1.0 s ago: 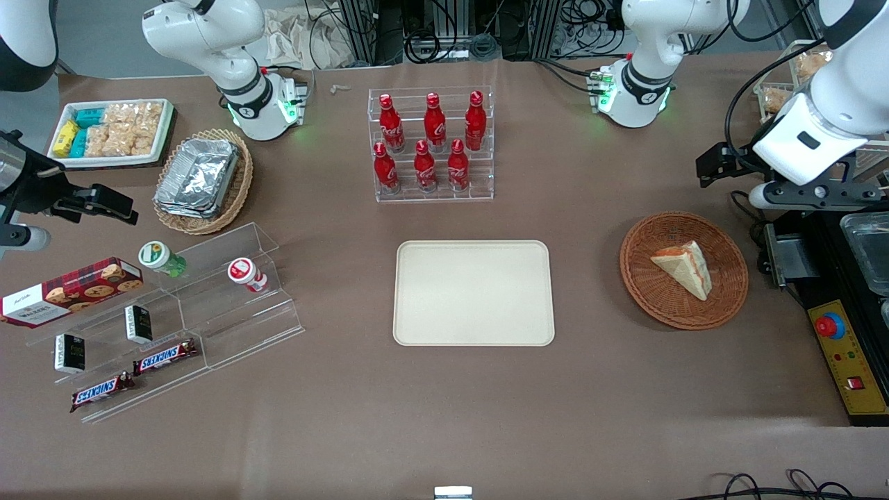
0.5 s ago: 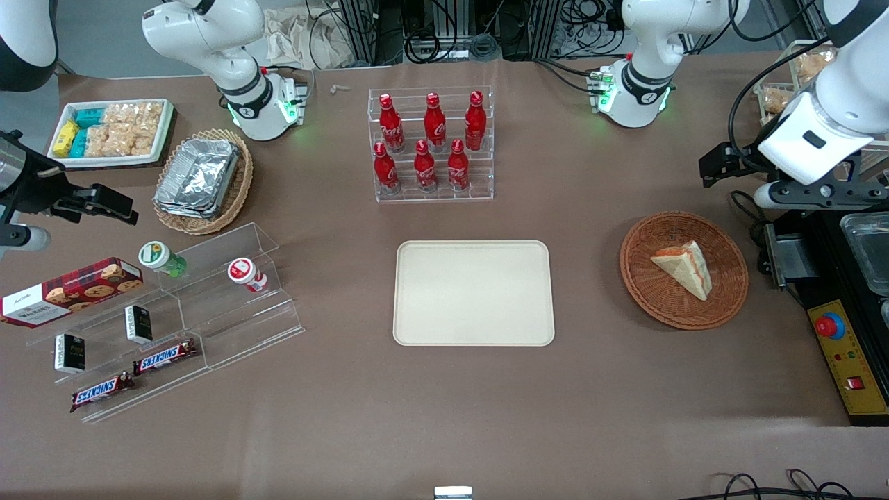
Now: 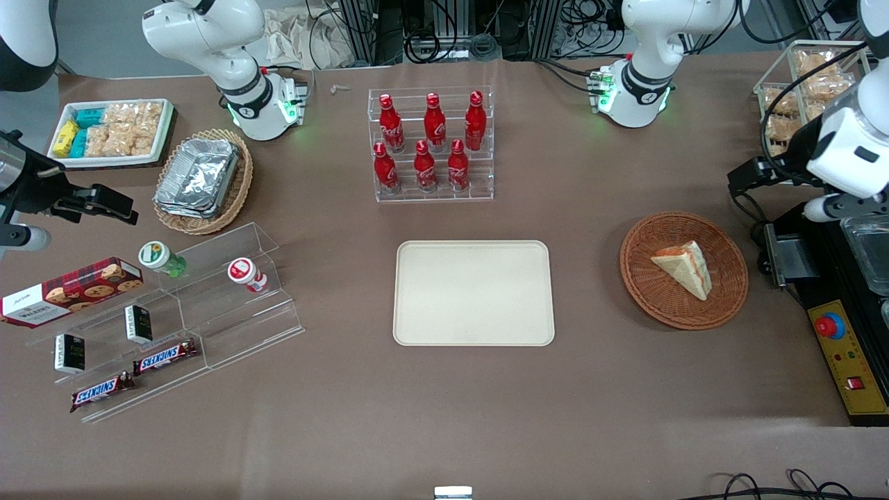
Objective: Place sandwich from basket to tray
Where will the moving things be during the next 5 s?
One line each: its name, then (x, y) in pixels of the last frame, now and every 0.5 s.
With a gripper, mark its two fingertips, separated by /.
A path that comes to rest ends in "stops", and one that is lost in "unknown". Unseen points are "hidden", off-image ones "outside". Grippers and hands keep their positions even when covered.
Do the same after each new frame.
triangular sandwich: (685, 268) (685, 268) (685, 268) (685, 268) (685, 268) (685, 268) (685, 268) (685, 268) (685, 268) (709, 249) (638, 243)
gripper: (732, 192)/(788, 182) (753, 205)/(799, 180) (737, 204)/(772, 175) (720, 221)/(749, 191) (706, 248)/(733, 220) (694, 264)/(719, 237) (689, 268)/(713, 240) (677, 274)/(699, 246) (678, 272)/(692, 255) (705, 244)/(714, 237) (636, 224)/(646, 222)

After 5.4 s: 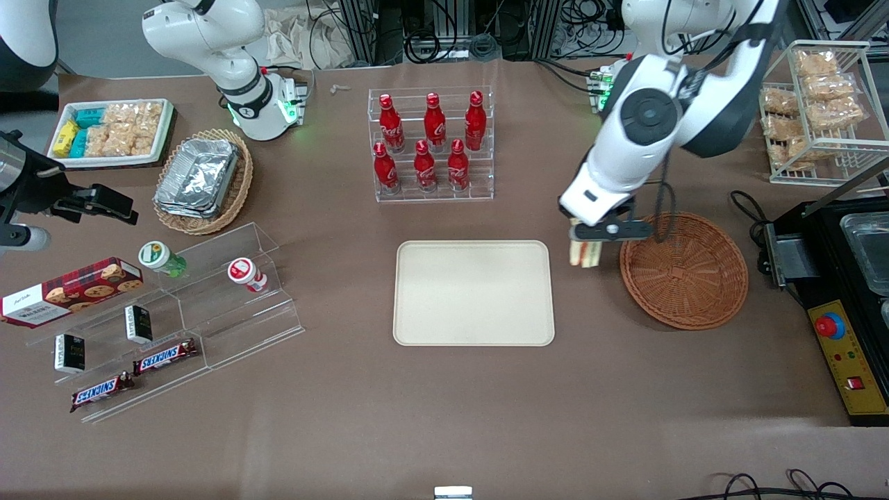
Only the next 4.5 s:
triangular sandwich: (586, 239) (538, 268) (534, 279) stops
gripper: (579, 221)/(589, 220) (535, 249)/(543, 249) (530, 263)/(538, 263) (528, 272)/(536, 272) (523, 275)/(541, 275) (521, 269)/(561, 266) (570, 224)/(618, 219) (672, 211)/(726, 212) (723, 198)/(780, 203) (708, 193)/(764, 196)

